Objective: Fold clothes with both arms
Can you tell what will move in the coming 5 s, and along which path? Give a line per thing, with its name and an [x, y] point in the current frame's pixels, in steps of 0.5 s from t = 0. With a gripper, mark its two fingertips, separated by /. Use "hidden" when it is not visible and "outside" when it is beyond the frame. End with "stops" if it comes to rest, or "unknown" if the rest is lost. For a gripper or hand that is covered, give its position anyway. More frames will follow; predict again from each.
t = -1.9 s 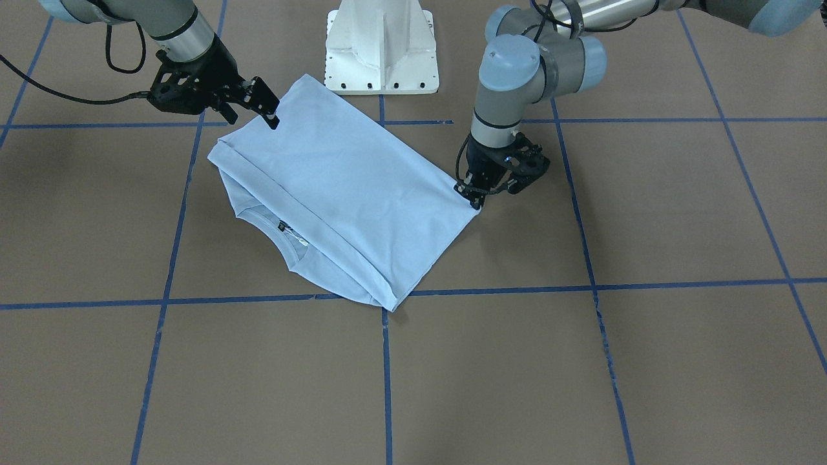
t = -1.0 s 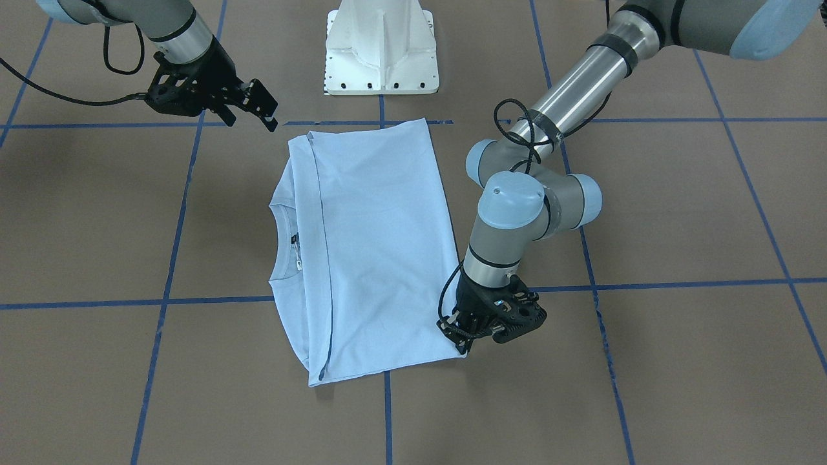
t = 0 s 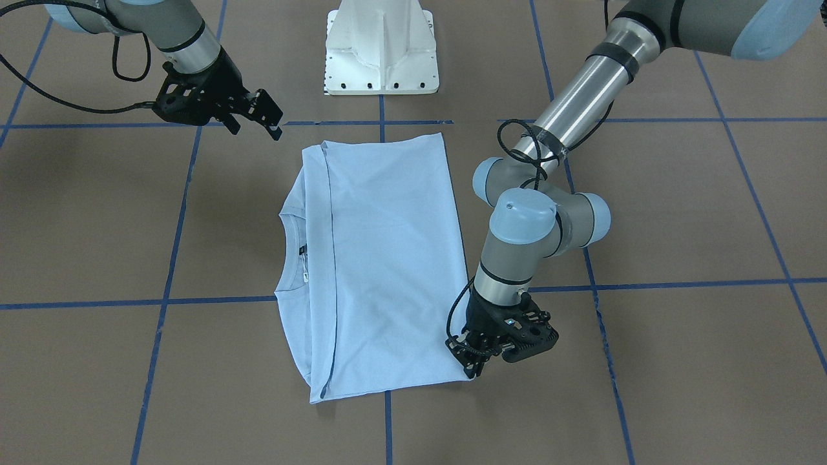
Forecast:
robot's left gripper: [475, 375]/[467, 378] [505, 358]/[463, 371] [530, 318]/[485, 329] [533, 309]/[489, 319] [537, 305]/[493, 315] stops
robot's right gripper: [278, 140]/[240, 135] [286, 156]/[244, 156] [313, 158]/[268, 162] [332, 160]/[288, 164] [342, 164]/[302, 168] [334, 165]/[307, 173] [334, 157]/[313, 165] stops

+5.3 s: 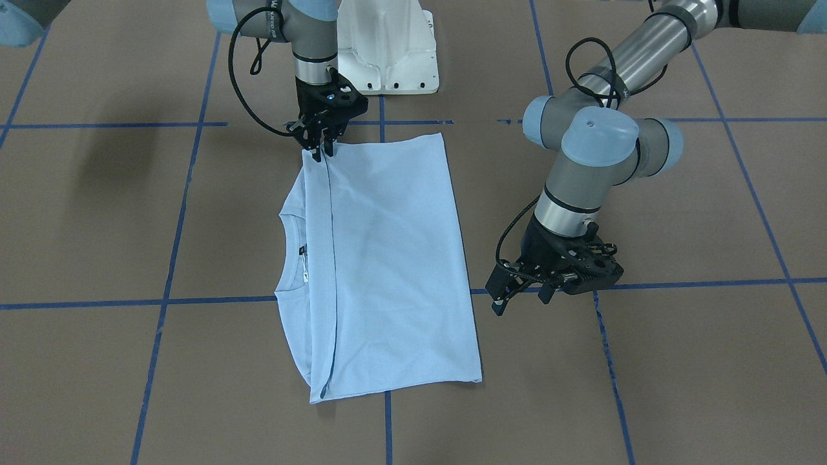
light blue T-shirt: [379, 267] [379, 267] [379, 267] [378, 267] [372, 262] [363, 257] stops
robot's left gripper: [540, 303]/[497, 313] [540, 303]/[497, 313] [539, 303]/[496, 312] [538, 302]/[495, 312] [539, 303]/[496, 312] [539, 304]/[496, 313] [537, 301]/[494, 310] [507, 227]/[471, 236] [457, 145]/[427, 157] [442, 126]/[414, 138] [441, 129]/[416, 141]
robot's right gripper: [329, 157]/[318, 162] [328, 155]/[317, 160] [322, 160]/[322, 160] [312, 164]/[311, 165] [277, 156]/[277, 156] [285, 156]/[276, 156] [306, 161]/[264, 161] [318, 161]/[273, 163] stops

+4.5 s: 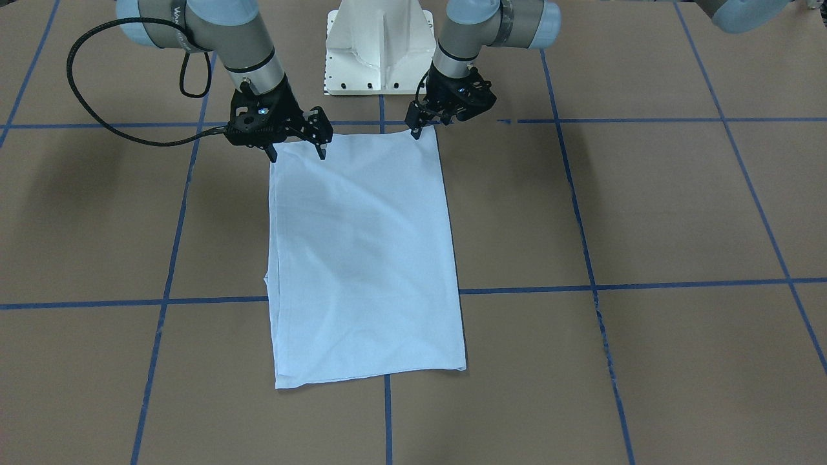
robot's left gripper: [442, 126]/[414, 138] [441, 129]/[416, 141] [438, 131]/[418, 140] [435, 133]/[419, 140] [434, 132]/[418, 140] [430, 133]/[419, 138] [425, 135]/[424, 136] [422, 130]/[421, 131] stops
robot's right gripper: [322, 158]/[277, 161] [322, 159]/[277, 162] [321, 160]/[276, 162] [320, 161]/[276, 163] [320, 162]/[275, 164] [319, 162]/[274, 164] [318, 162]/[273, 164] [325, 154]/[283, 149] [328, 146]/[293, 133] stops

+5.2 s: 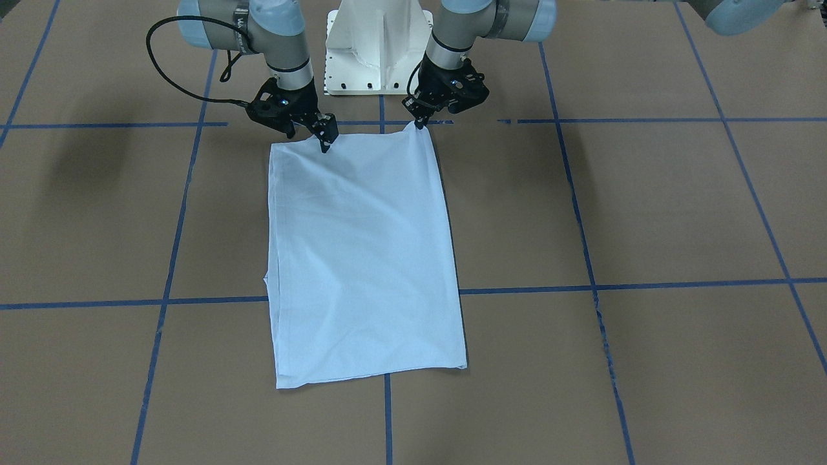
light blue T-shirt: [363, 257] [363, 257] [363, 256] [364, 254] [365, 249] [370, 226] [374, 213] [375, 233] [376, 242] stops
robot's left gripper: [418, 129]/[418, 129] [418, 128]/[417, 128] [418, 128]/[417, 128] [416, 126]/[415, 127] [420, 98]/[419, 98] [425, 67]/[425, 68] [432, 107]/[431, 107] [446, 199]/[445, 199] [504, 279]/[482, 292] [524, 269]/[486, 286] [622, 278]/[578, 287]
robot's right gripper: [326, 151]/[292, 138] [324, 152]/[297, 142] [319, 151]/[309, 147] [321, 149]/[318, 148] [330, 123]/[328, 122] [331, 91]/[329, 91] [328, 145]/[326, 144] [337, 227]/[334, 226] [338, 307]/[307, 295] [340, 287]/[295, 272] [280, 265]/[223, 259]

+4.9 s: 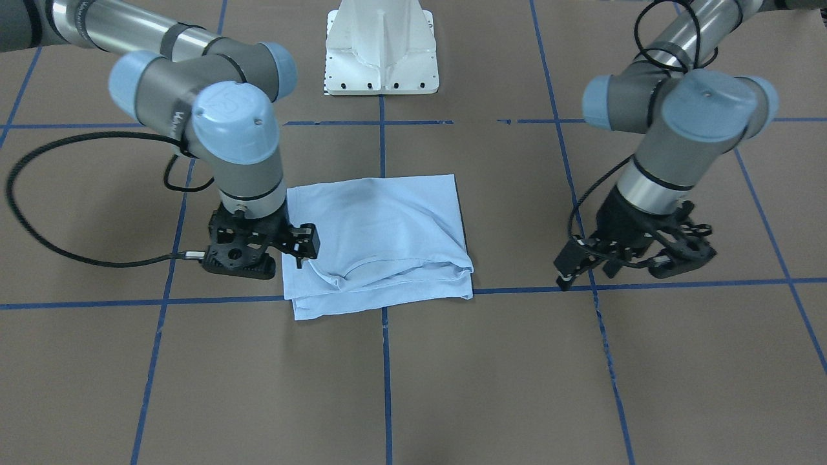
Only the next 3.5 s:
robot's left gripper: [599, 276]/[556, 287] outside/[773, 279] outside outside outside outside stops
robot's right gripper: [299, 264]/[245, 257] [90, 262]/[20, 269] outside outside outside outside outside outside

